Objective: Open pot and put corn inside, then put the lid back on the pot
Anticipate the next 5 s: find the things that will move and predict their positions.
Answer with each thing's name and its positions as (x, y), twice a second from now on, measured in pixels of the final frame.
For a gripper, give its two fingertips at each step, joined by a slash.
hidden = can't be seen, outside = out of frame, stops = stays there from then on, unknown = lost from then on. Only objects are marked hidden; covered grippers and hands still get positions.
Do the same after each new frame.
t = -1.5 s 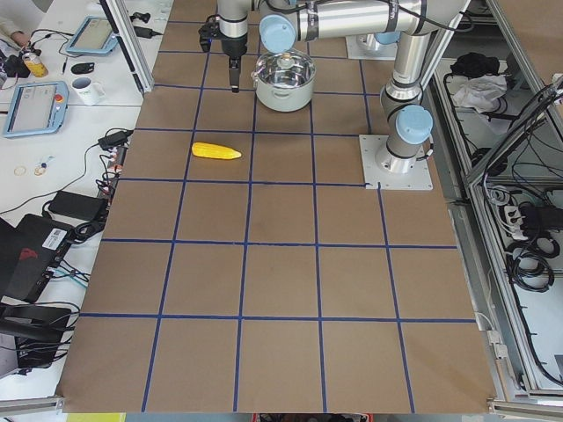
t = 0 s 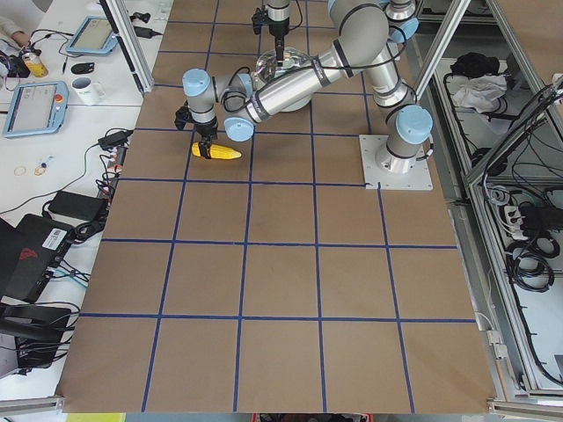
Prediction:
yellow corn cob: (216, 151) (215, 152) (215, 153) (218, 135) (223, 102) (240, 75) (270, 55) (281, 58) (282, 59) (283, 60) (283, 66)
glass pot lid: (286, 67) (285, 65) (284, 64) (284, 45) (285, 13) (285, 1) hidden hidden hidden hidden hidden
robot's left gripper: (210, 160)/(215, 142) (212, 164)/(216, 146) (215, 168)/(217, 152) (215, 159)/(215, 151) (221, 123)/(221, 118) (241, 77)/(241, 75) (270, 69)/(270, 68) (284, 70)/(284, 69) (284, 70)/(284, 69) (284, 73)/(284, 72) (284, 76)/(284, 70)
robot's right gripper: (277, 66)/(277, 52) (280, 66)/(281, 53) (281, 65)/(281, 58) (275, 45)/(276, 38) (273, 0)/outside outside stops

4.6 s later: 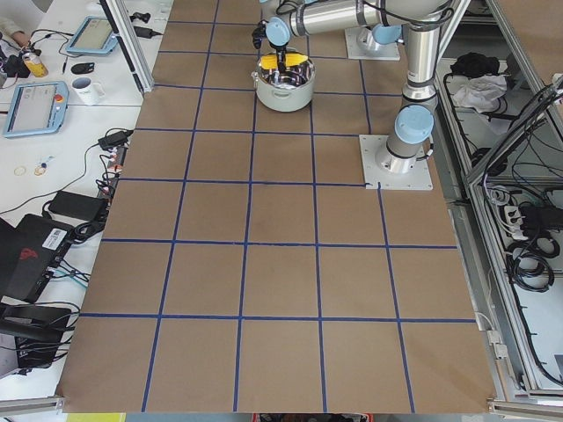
yellow corn cob: (283, 61) (283, 67) (283, 73) (283, 79) stops
glass pot lid: hidden hidden hidden hidden hidden (279, 53) (282, 58) (285, 62) stops
robot's left gripper: (284, 73)/(284, 72) (284, 76)/(284, 68) (286, 76)/(286, 62) (269, 69)/(268, 54) (245, 78)/(243, 61) (242, 81)/(238, 63) stops
robot's right gripper: outside outside outside outside (277, 16)/(277, 9) (273, 49)/(274, 42) (280, 60)/(281, 52) (281, 63)/(282, 55) stops

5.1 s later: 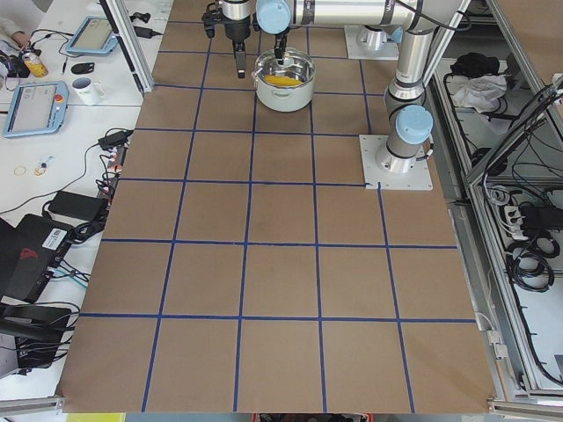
robot's right gripper: (279, 64)/(281, 57) (280, 65)/(282, 58) (280, 65)/(282, 58) (280, 65)/(281, 58) (279, 65)/(281, 58) (277, 61)/(281, 47) (276, 26)/(277, 13) outside stops

